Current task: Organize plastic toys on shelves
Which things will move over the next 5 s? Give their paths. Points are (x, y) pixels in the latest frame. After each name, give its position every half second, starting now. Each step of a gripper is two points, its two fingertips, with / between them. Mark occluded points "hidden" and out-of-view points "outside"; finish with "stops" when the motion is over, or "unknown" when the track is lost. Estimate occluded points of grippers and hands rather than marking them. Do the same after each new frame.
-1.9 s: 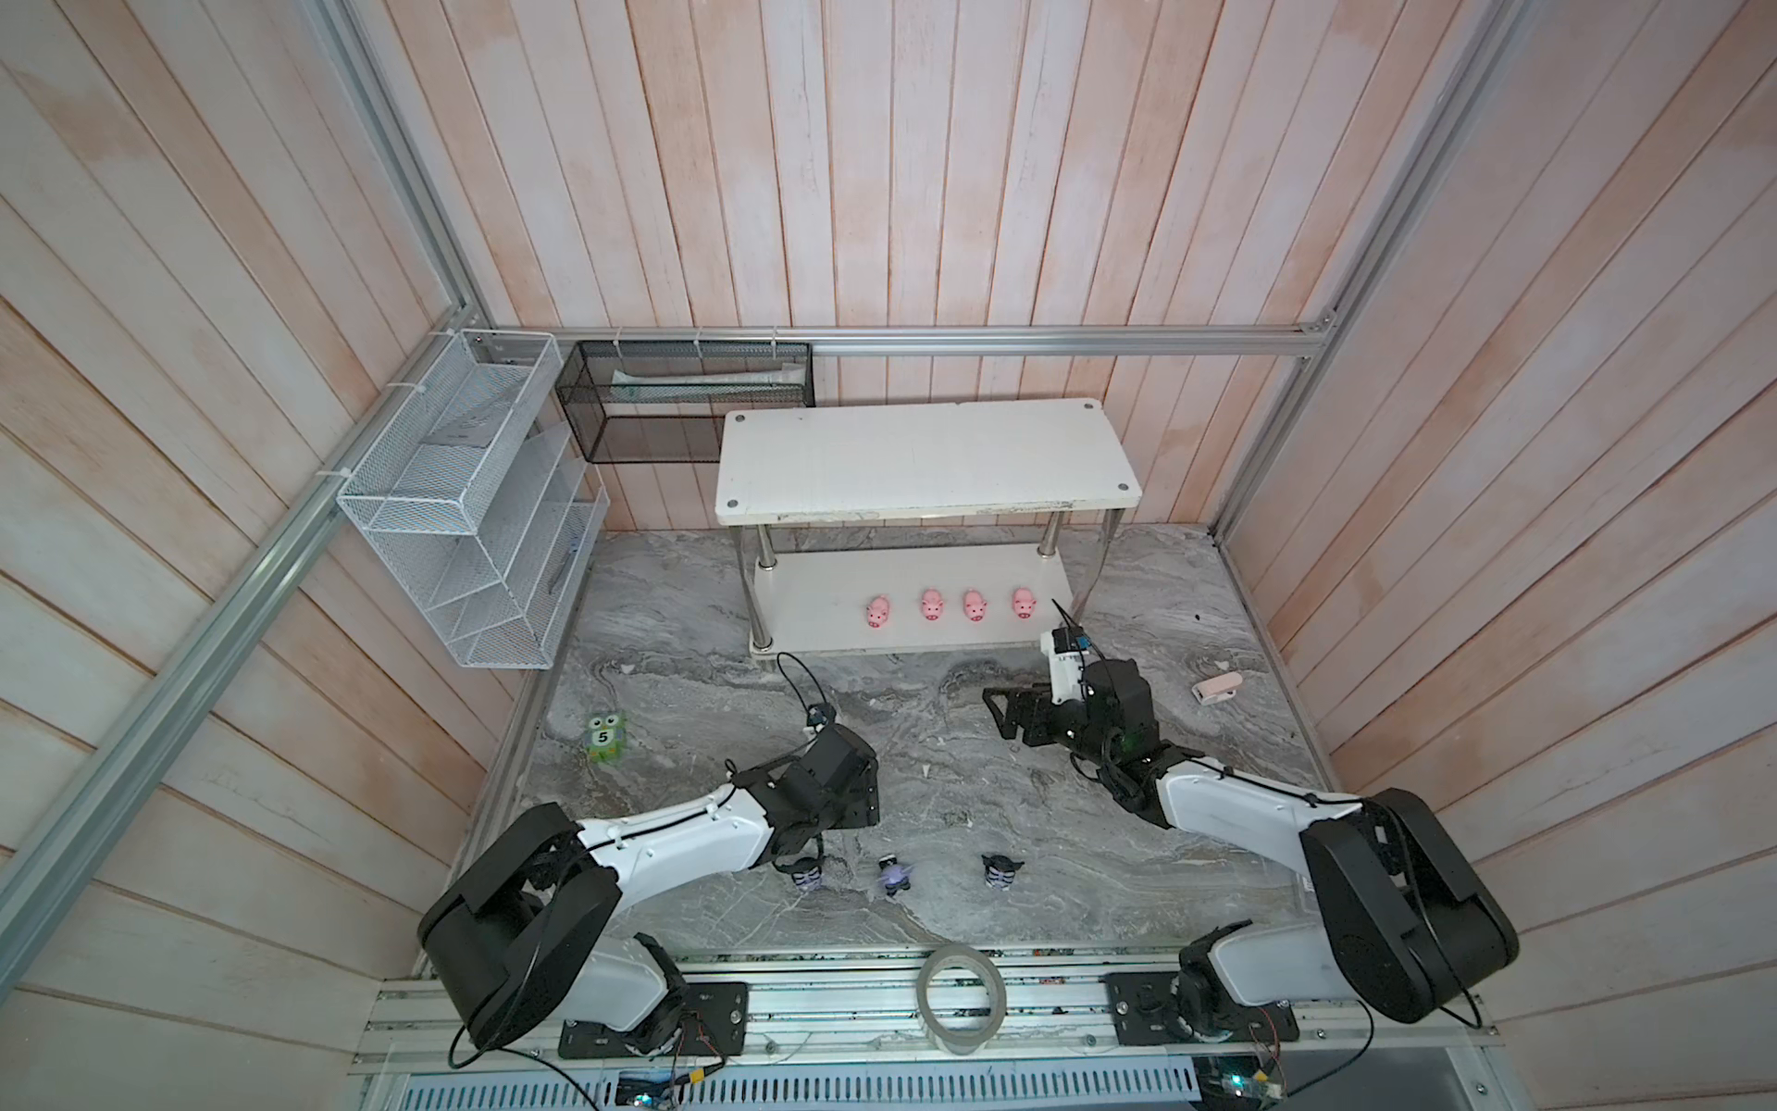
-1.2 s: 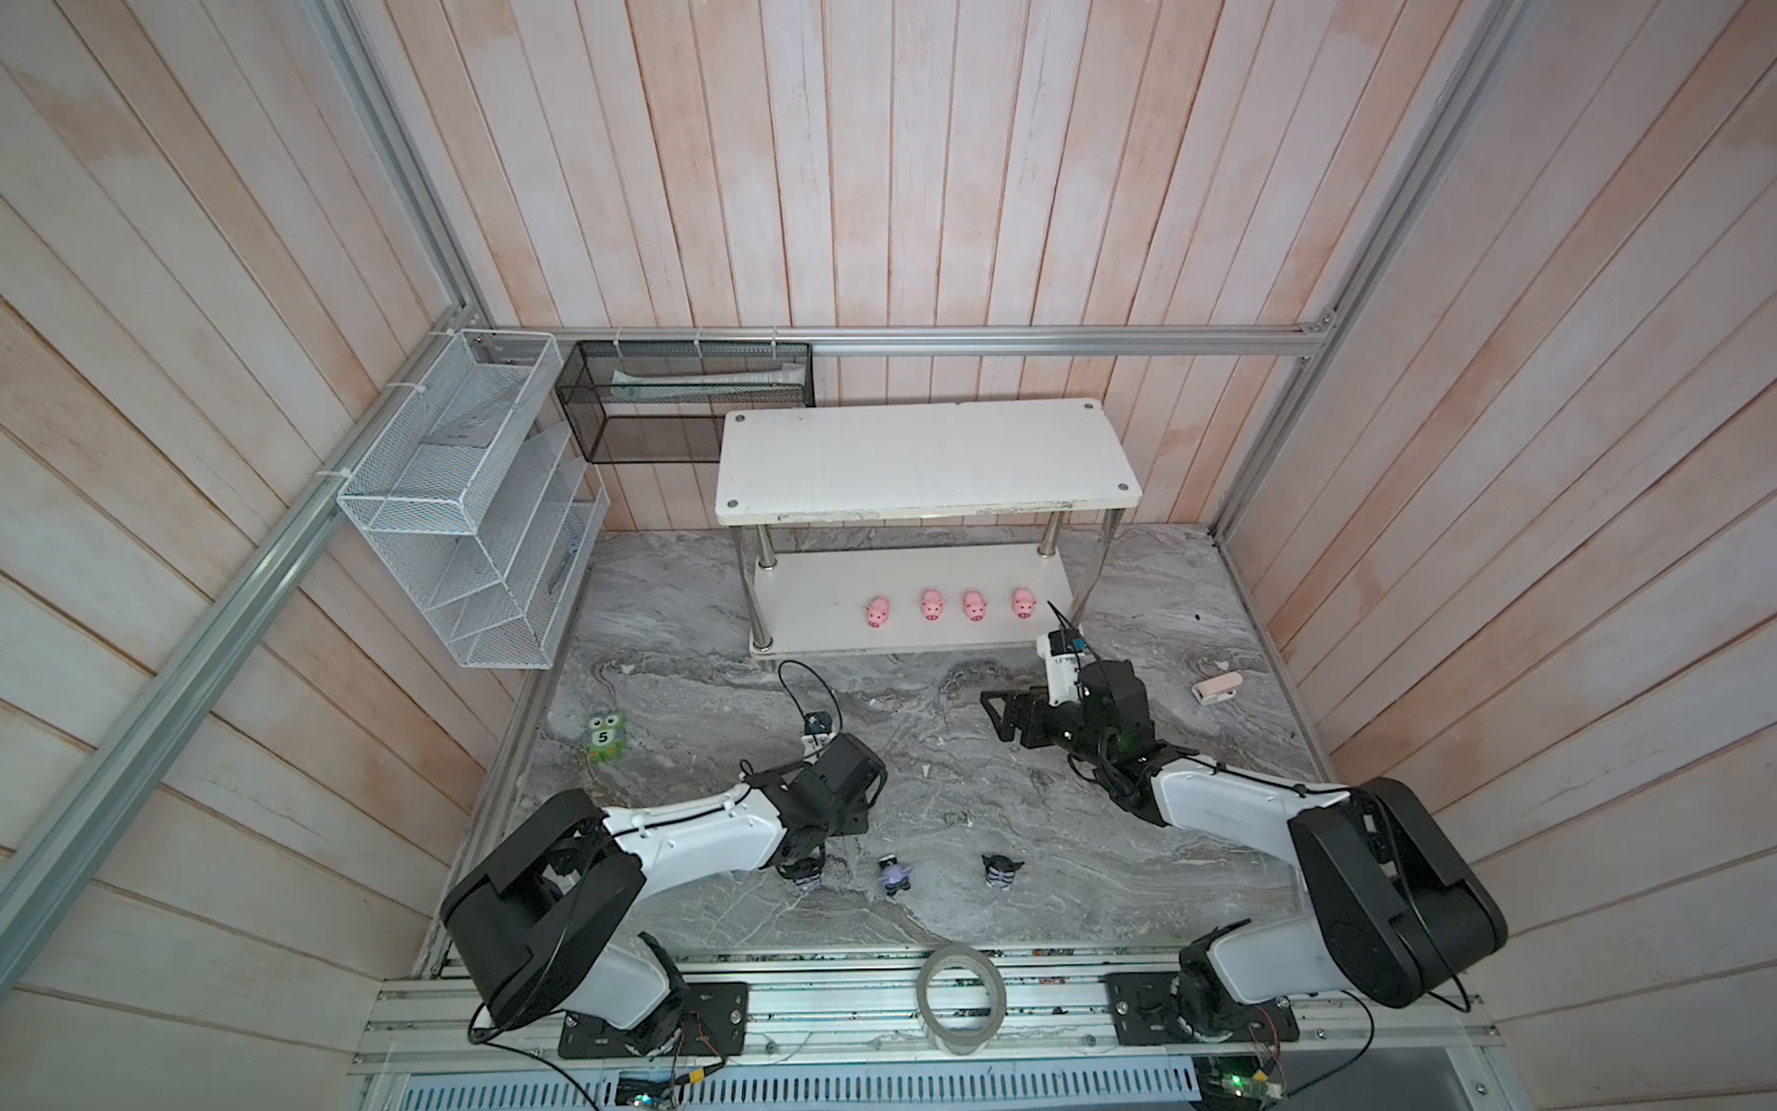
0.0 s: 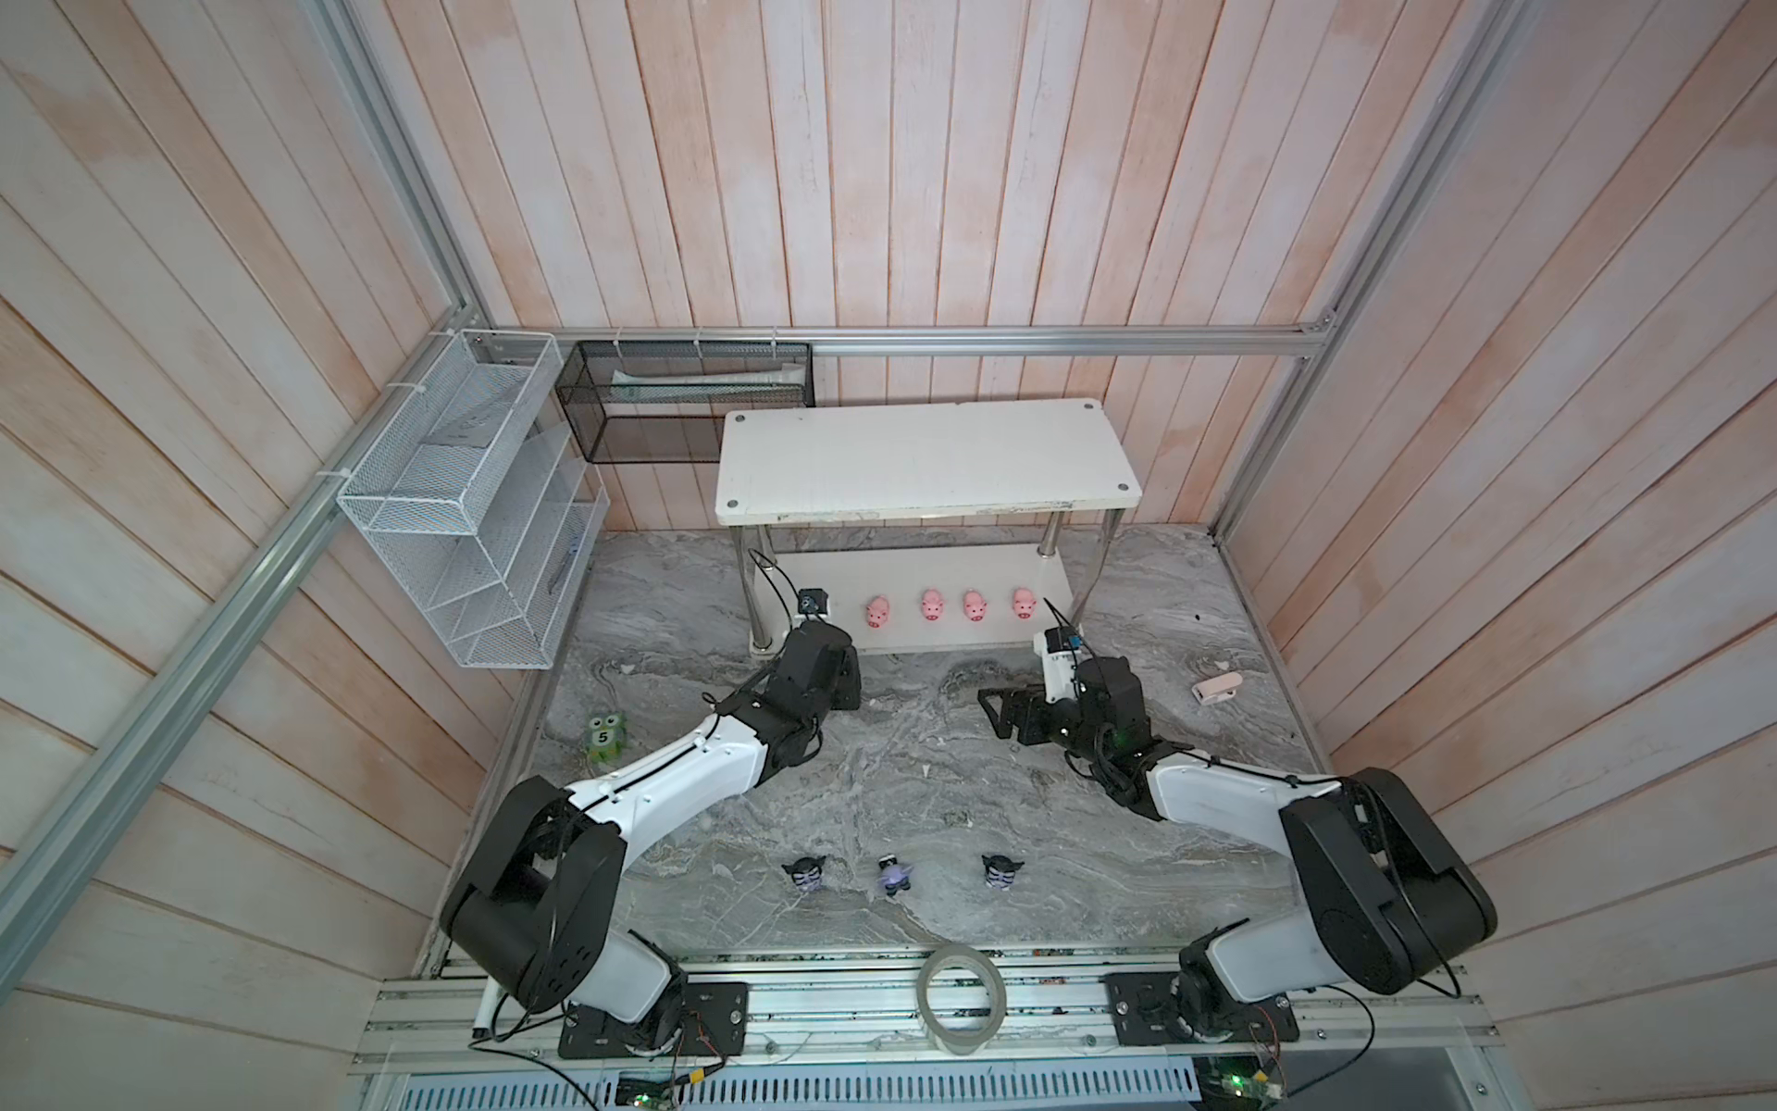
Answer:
robot's left gripper: (824, 659)/(846, 659) (817, 625)/(839, 626) (819, 612)/(839, 613) (816, 614)/(836, 615) (809, 611)/(832, 611) (801, 606)/(842, 607) (820, 596)/(872, 600) (824, 636)/(880, 642) (818, 631)/(877, 634) stops
robot's right gripper: (981, 694)/(1025, 689) (982, 693)/(1026, 689) (984, 692)/(1029, 688) (986, 691)/(1030, 688) (985, 696)/(1029, 693) (984, 694)/(1028, 691) (980, 691)/(1025, 688) (982, 727)/(1031, 715) (966, 841)/(1018, 816) (974, 867)/(1030, 849) (983, 870)/(1026, 857)

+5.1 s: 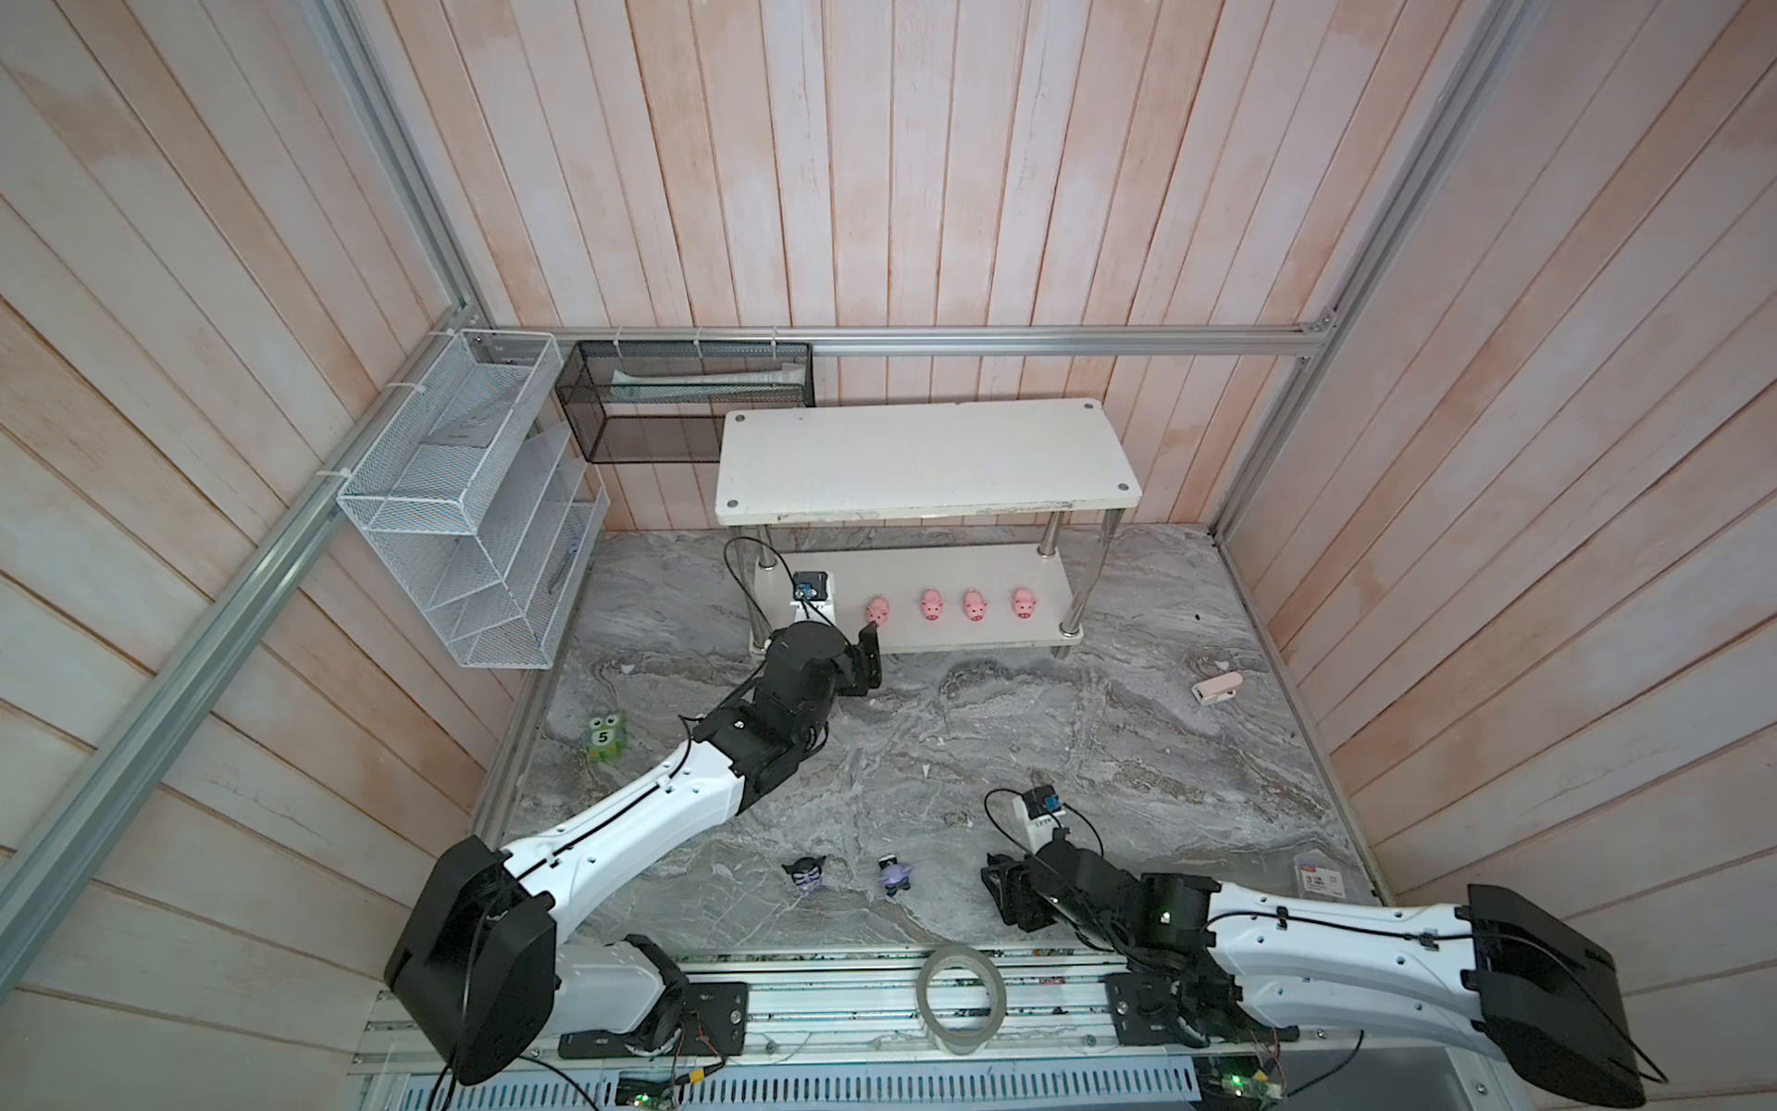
black-eared figurine: (1000, 869) (1001, 867) (1005, 856) (1014, 726) (1025, 575) (1061, 480) (1079, 427) (1075, 425) (1073, 427) (1068, 434) (1064, 438)
robot's left gripper: (815, 626)/(873, 627) (817, 629)/(875, 631) (816, 629)/(875, 631) (808, 629)/(868, 631) (797, 663)/(856, 665) (792, 681)/(849, 683) (796, 689)/(853, 692) stops
robot's right gripper: (985, 871)/(1025, 859) (988, 870)/(1020, 860) (993, 857)/(1016, 850) (998, 745)/(1022, 740) (1010, 575)/(1035, 567) (1047, 461)/(1073, 453) (1061, 428)/(1085, 421) (1059, 429)/(1082, 422) (1056, 431)/(1079, 423) (1051, 444)/(1073, 436) (1047, 445)/(1069, 437)

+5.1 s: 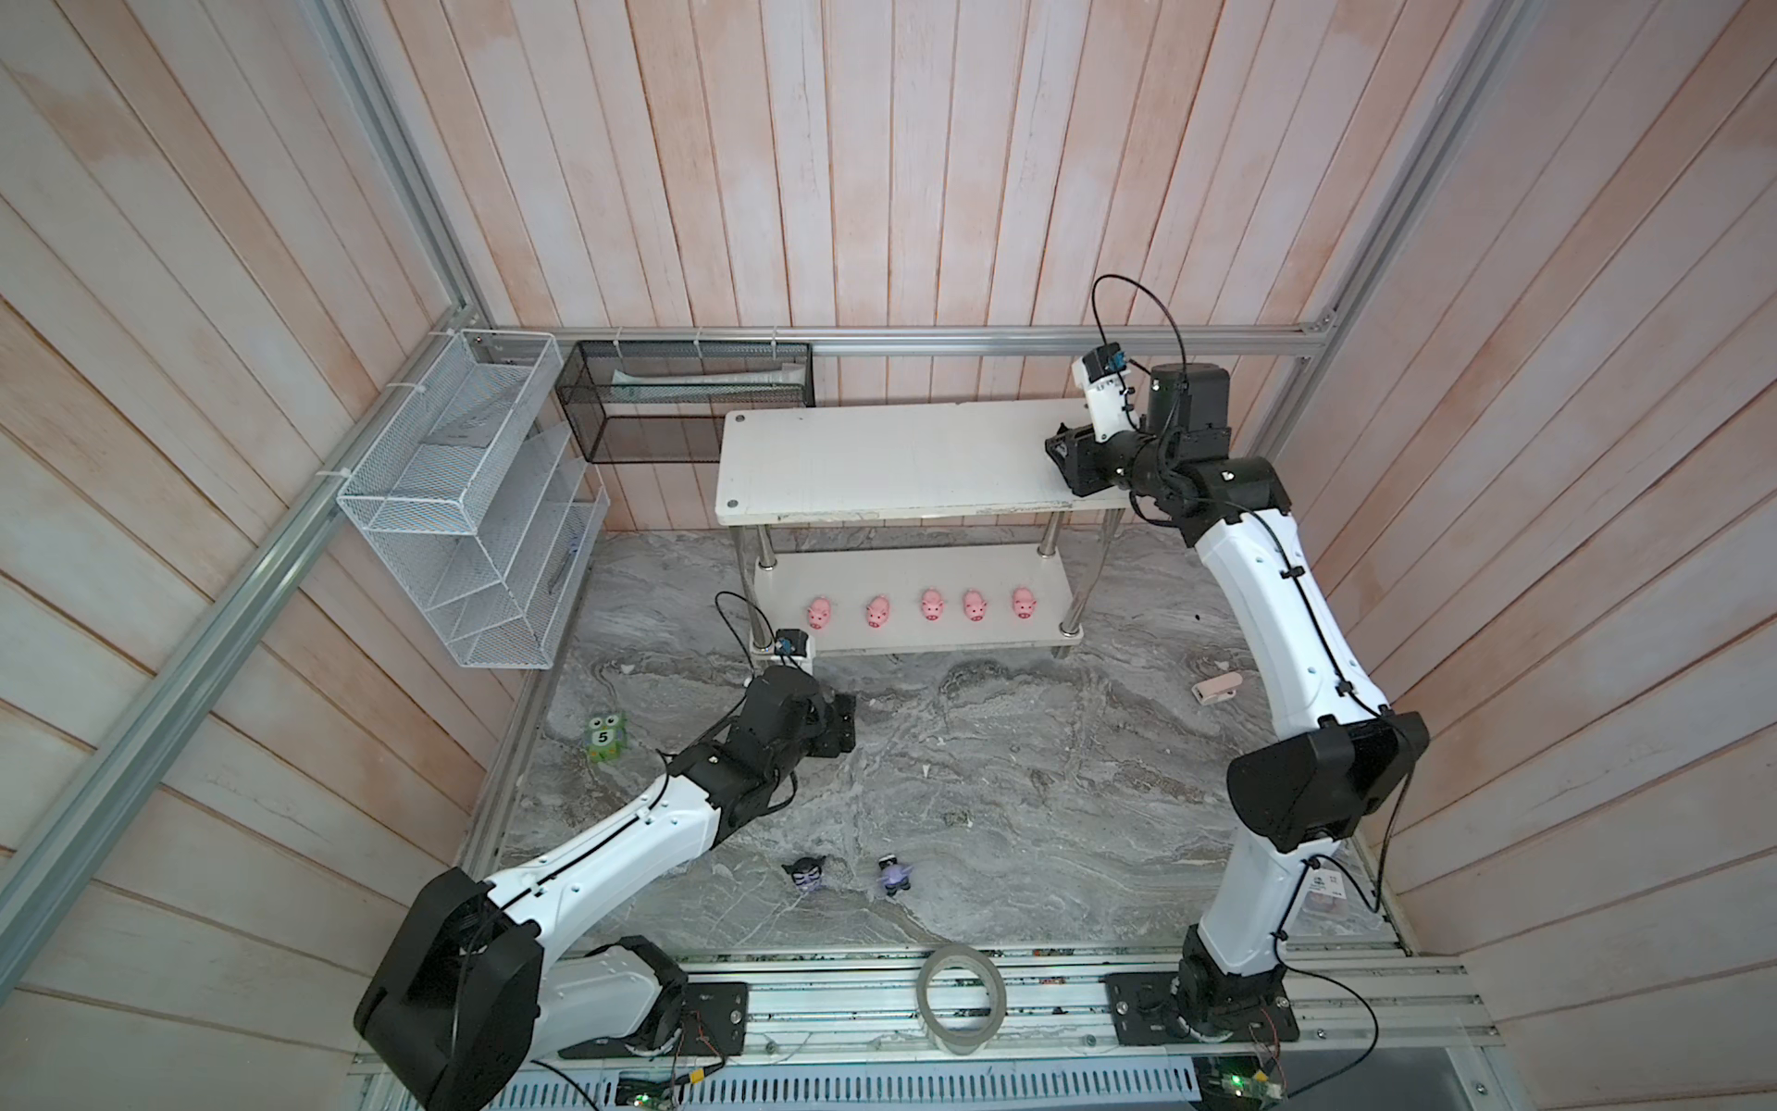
robot's right gripper: (1046, 445)/(1069, 437) (1040, 451)/(1071, 441) (1034, 452)/(1068, 440) (1038, 459)/(1074, 448) (1040, 446)/(1076, 435) (1034, 446)/(1069, 436) (1027, 448)/(1059, 439) (1020, 441)/(1051, 433) (1013, 436)/(1043, 427) (1009, 431)/(1039, 422) (1024, 430)/(1057, 416)

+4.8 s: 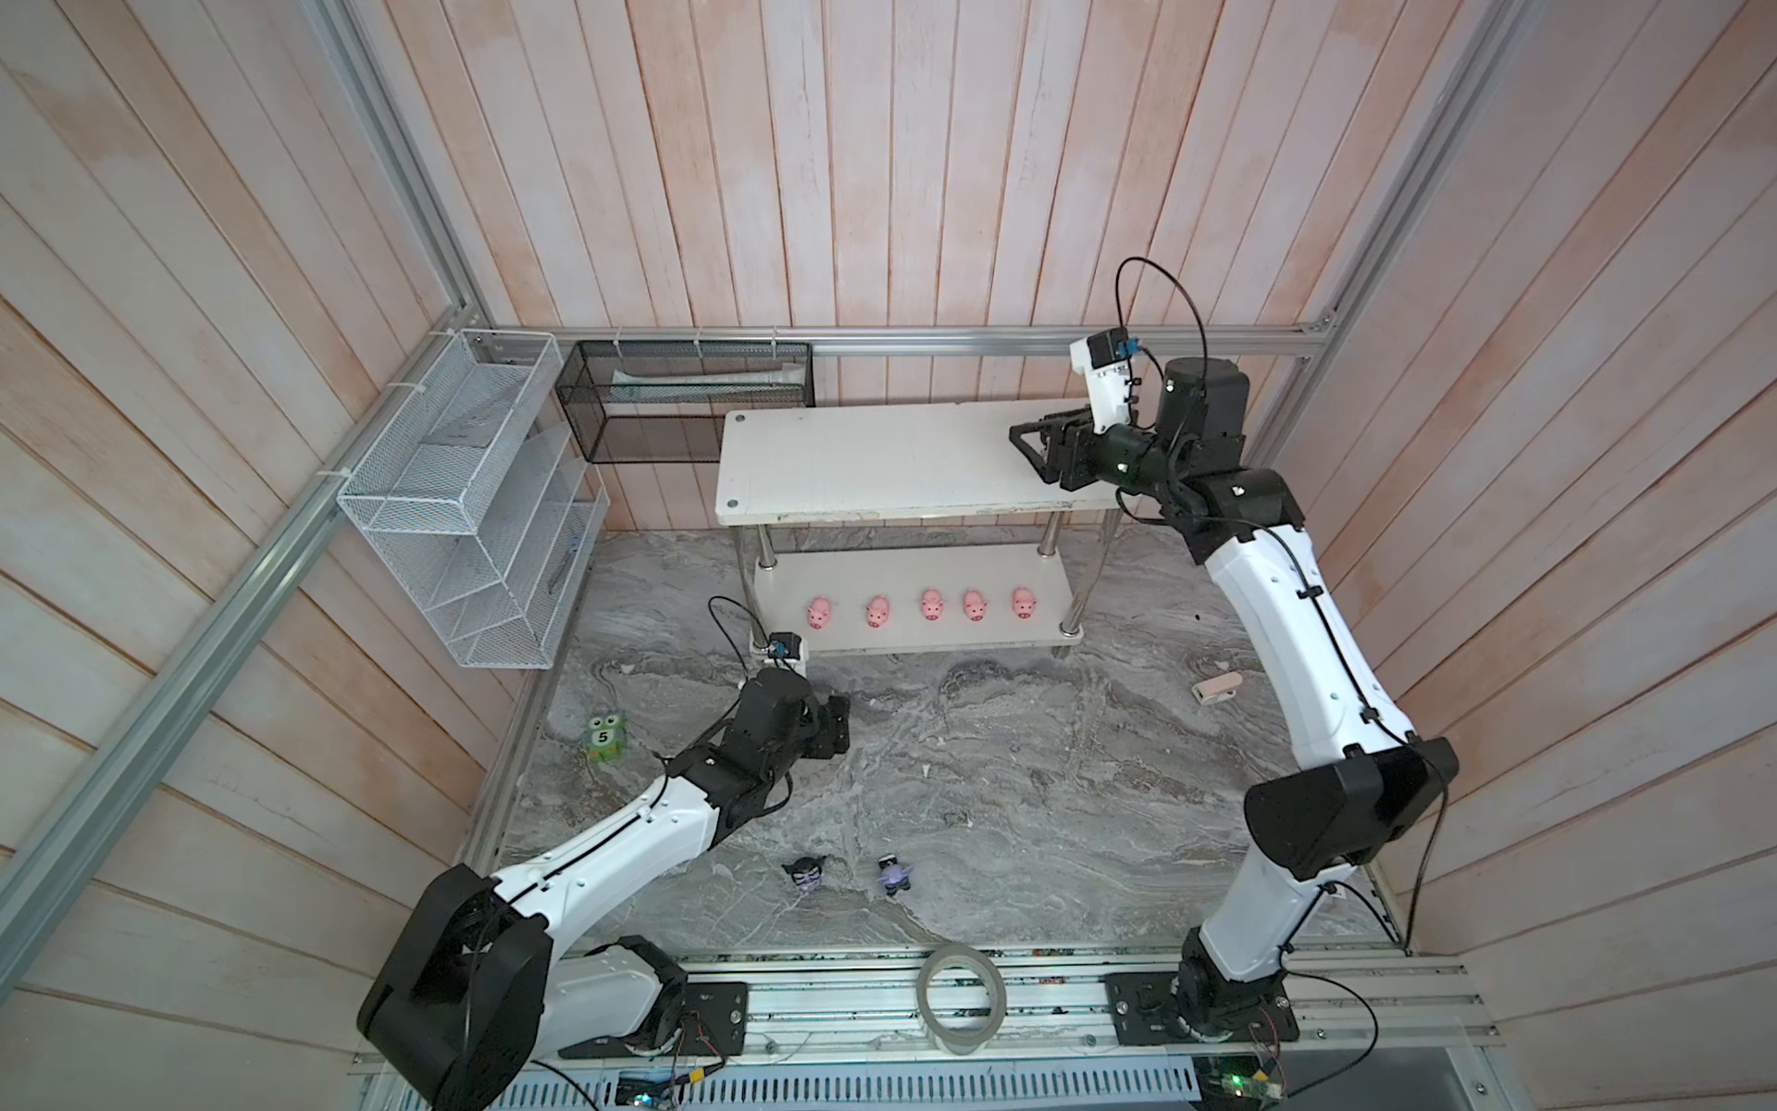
purple figurine: (894, 875) (894, 875) (894, 875) (894, 875) (894, 875) (894, 875) (894, 873) (896, 868) (901, 848) (919, 737) (934, 616)
robot's right gripper: (1010, 432)/(1041, 422) (989, 517)/(1025, 493) (935, 738)/(963, 715) (899, 841)/(924, 808) (885, 882)/(908, 839) (885, 898)/(906, 850) (886, 895)/(903, 855) (890, 885)/(902, 858) (895, 874)/(907, 849) (914, 748)/(931, 725) (929, 622)/(951, 602)

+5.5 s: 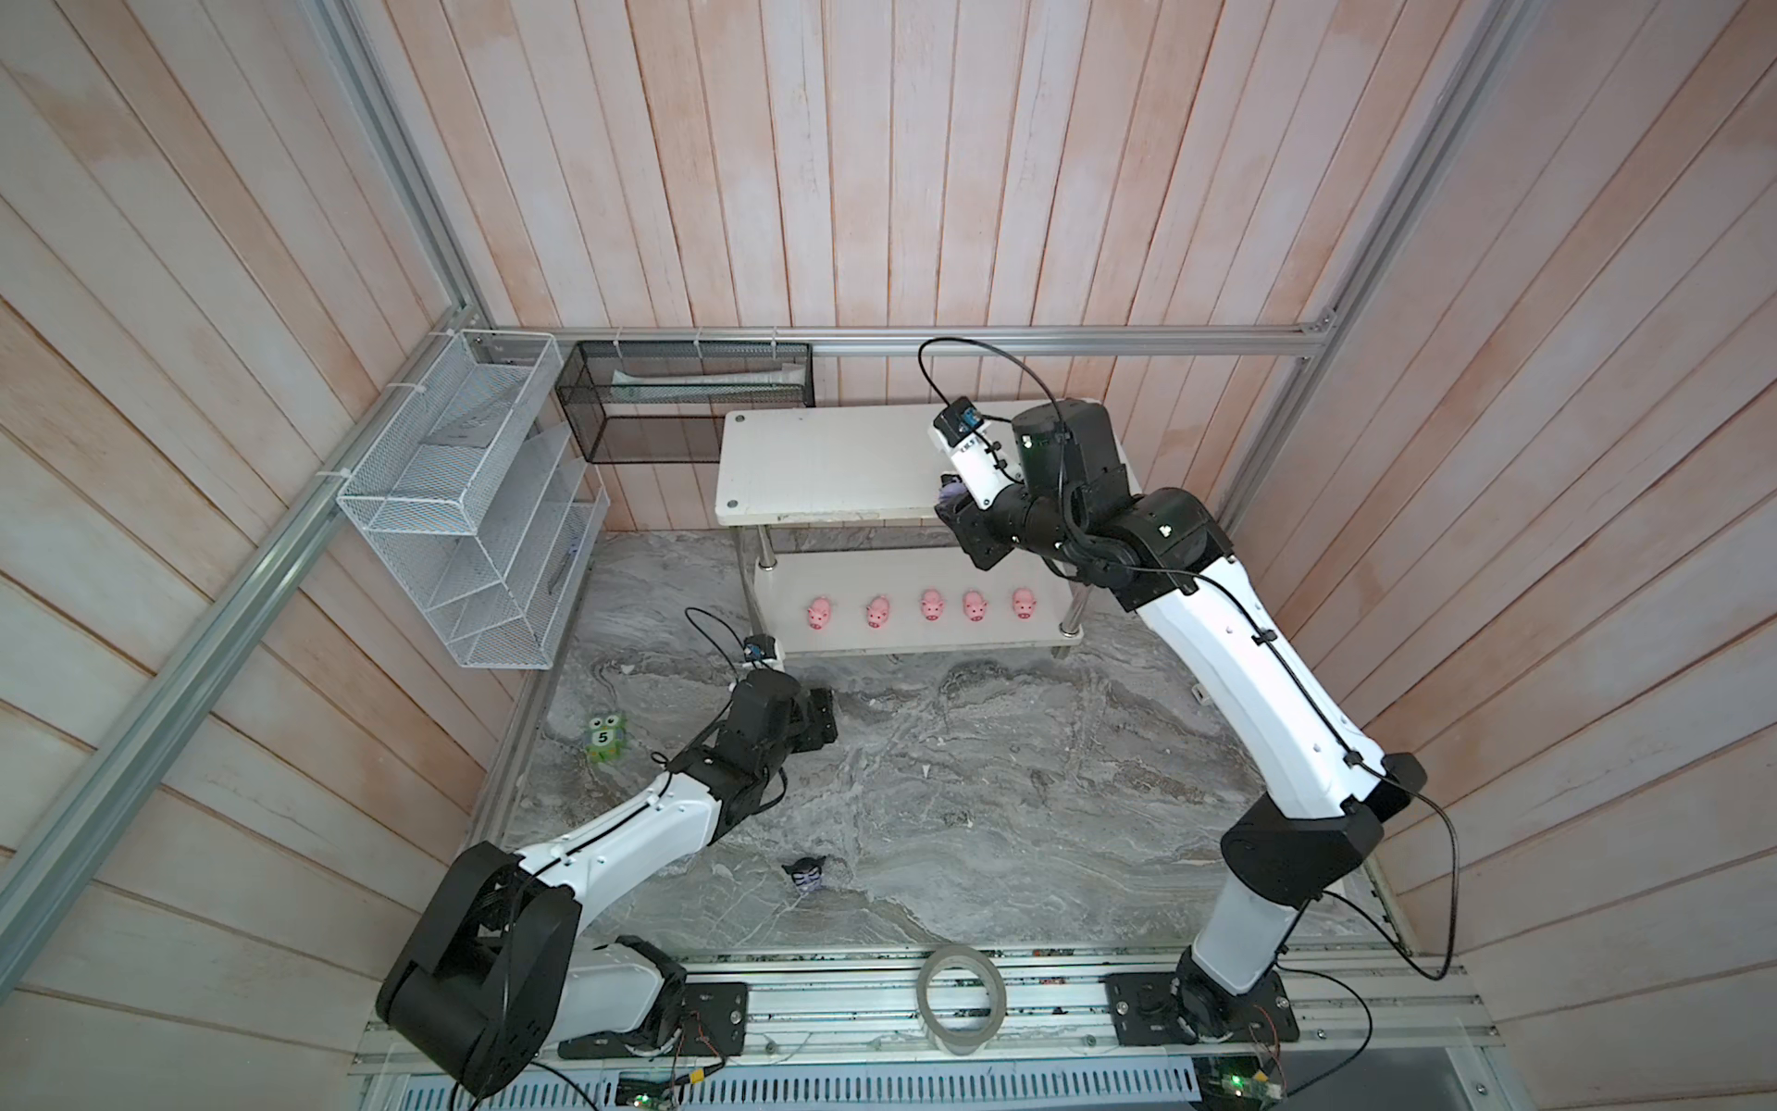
purple figurine: (950, 494) (975, 447) (972, 453) stops
robot's right gripper: (938, 509)/(963, 489) (962, 461)/(988, 441) (960, 465)/(984, 445) (955, 465)/(979, 446) (948, 472)/(970, 454) (947, 475)/(969, 456) (946, 475)/(971, 455) (943, 476)/(973, 452) (944, 459)/(978, 433) (977, 446)/(1014, 422) (997, 457)/(998, 456)

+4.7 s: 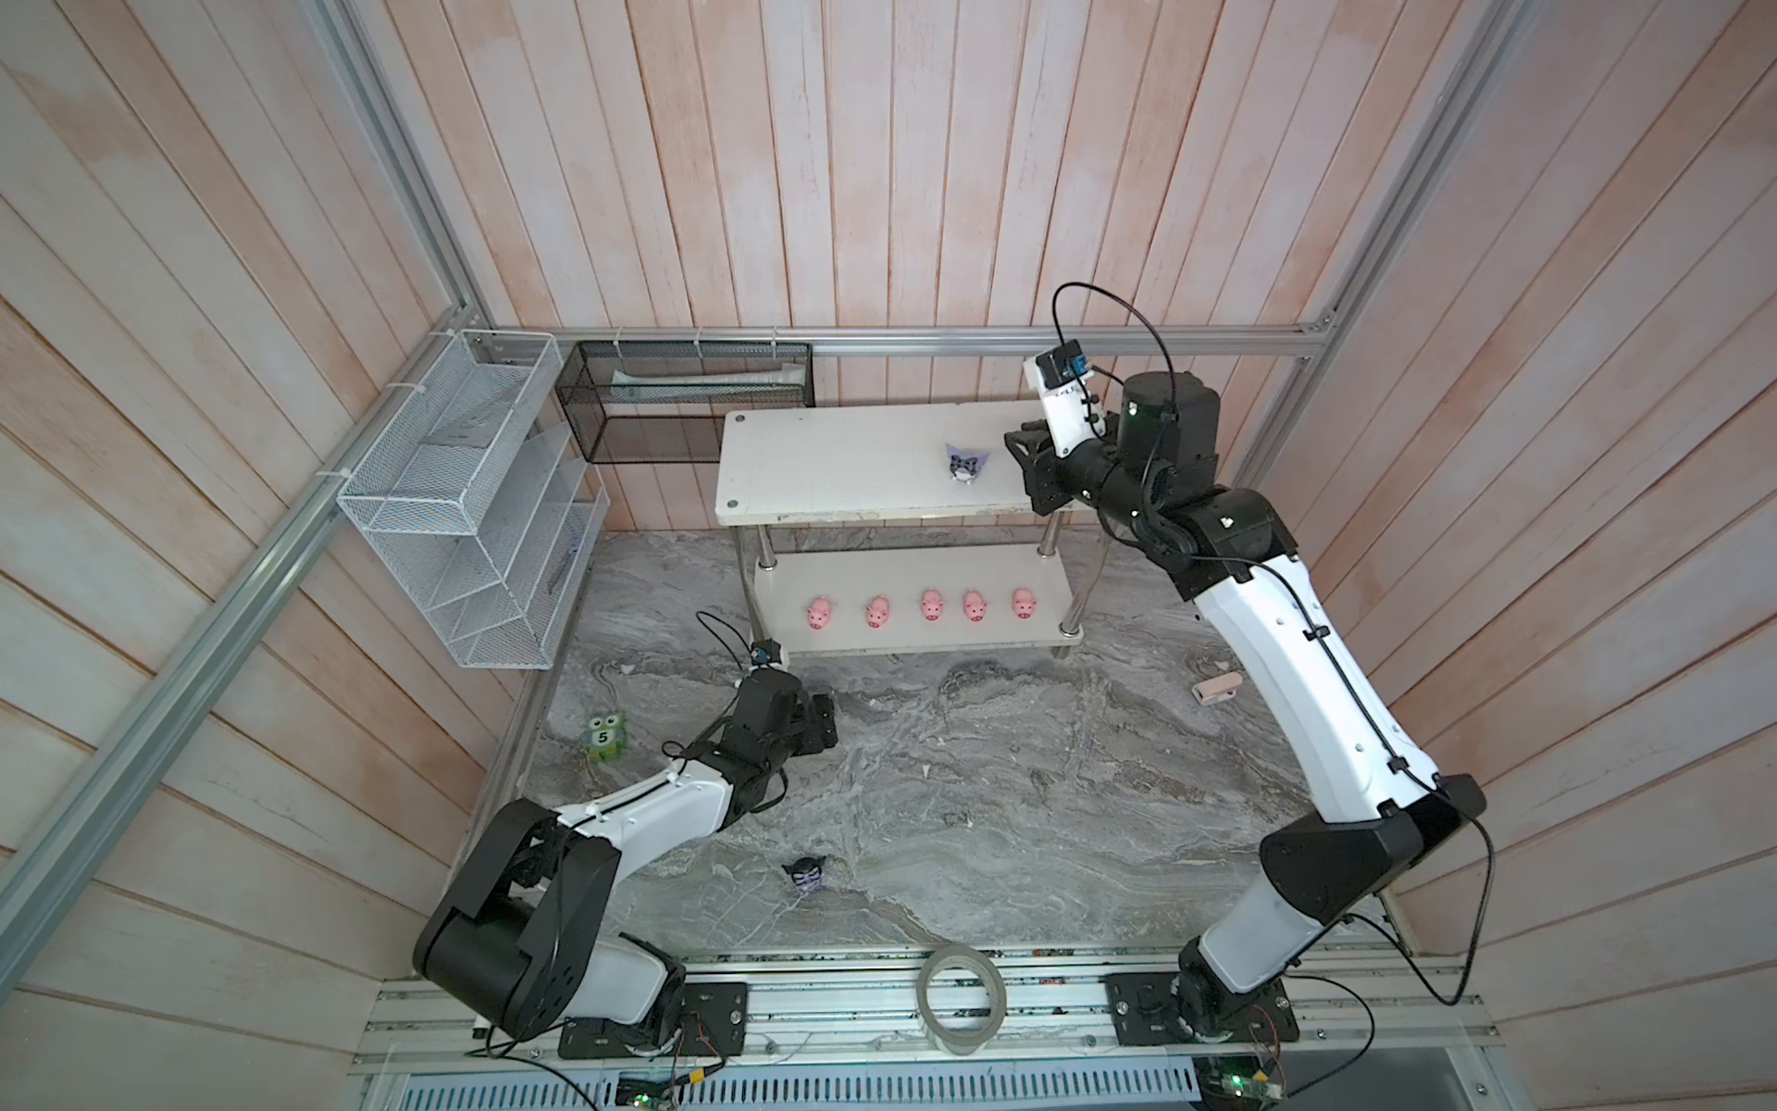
robot's right gripper: (1004, 439)/(1018, 431) (989, 464)/(990, 464) (981, 466)/(983, 465) (983, 455)/(985, 454) (982, 449)/(985, 448) (977, 448)/(979, 447) (977, 461)/(979, 460) stops

